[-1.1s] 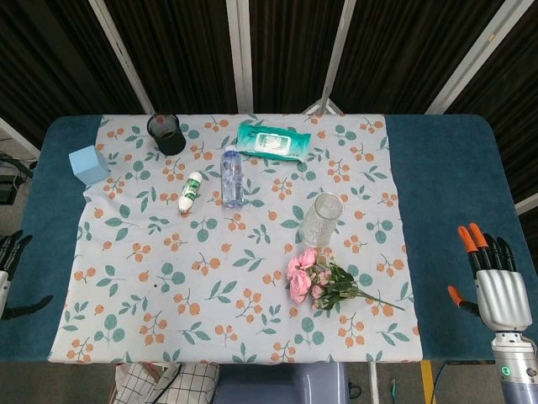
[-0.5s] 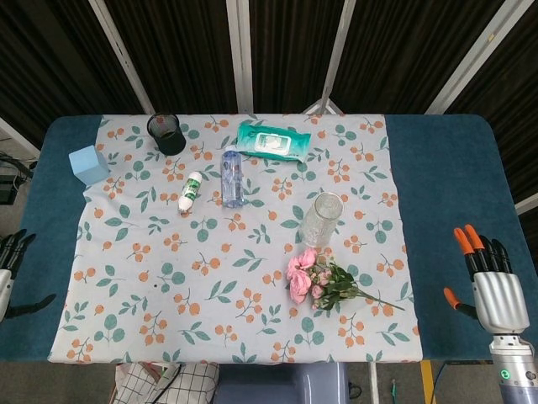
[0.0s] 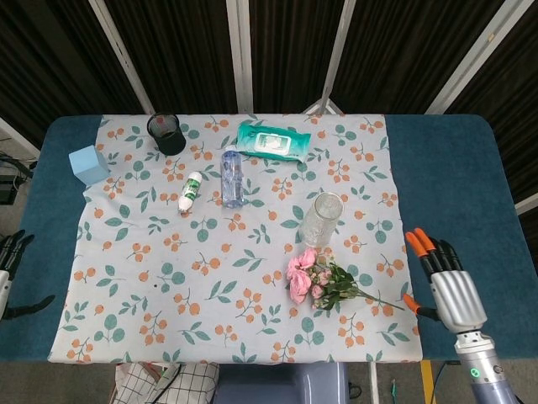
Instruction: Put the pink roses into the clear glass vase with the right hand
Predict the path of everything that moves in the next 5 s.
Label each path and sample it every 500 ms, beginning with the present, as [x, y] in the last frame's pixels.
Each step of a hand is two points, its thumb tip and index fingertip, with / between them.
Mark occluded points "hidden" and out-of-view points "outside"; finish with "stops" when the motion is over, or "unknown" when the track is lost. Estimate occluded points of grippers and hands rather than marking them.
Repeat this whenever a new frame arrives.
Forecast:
pink rose bouquet: [323, 280] [323, 280] [322, 281] [320, 283] [324, 270] [357, 217] [410, 156] [403, 132] [412, 135] [394, 136] [383, 133]
right robot hand: [404, 295]/[408, 233] [350, 307]/[343, 247] [335, 307]/[325, 253] [328, 307]/[319, 263] [331, 291]/[327, 262] [351, 243]/[360, 215] [385, 176]/[392, 160] [375, 150]/[384, 138] [380, 145]/[392, 133] [366, 146]/[376, 134] [355, 144]/[365, 132]

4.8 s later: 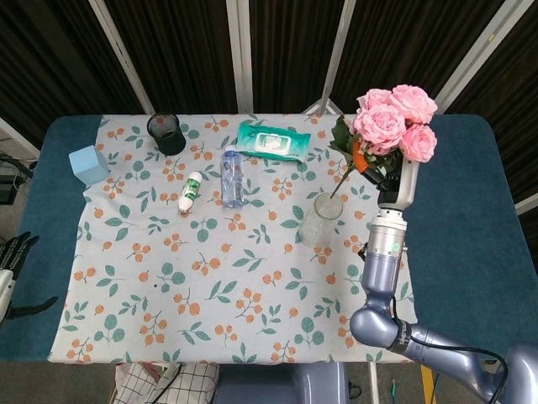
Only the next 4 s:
pink rose bouquet: [387, 131] [378, 135] [370, 156] [361, 176] [347, 181] [344, 183] [345, 186] [344, 199] [343, 206]
right robot hand: [357, 142]/[368, 130] [351, 147]/[361, 135] [346, 167]/[356, 154] [340, 188]/[350, 174] [327, 194]/[338, 179] [324, 197]/[334, 183] [325, 203]/[335, 186] [320, 221]/[339, 196] [332, 242]/[355, 206]

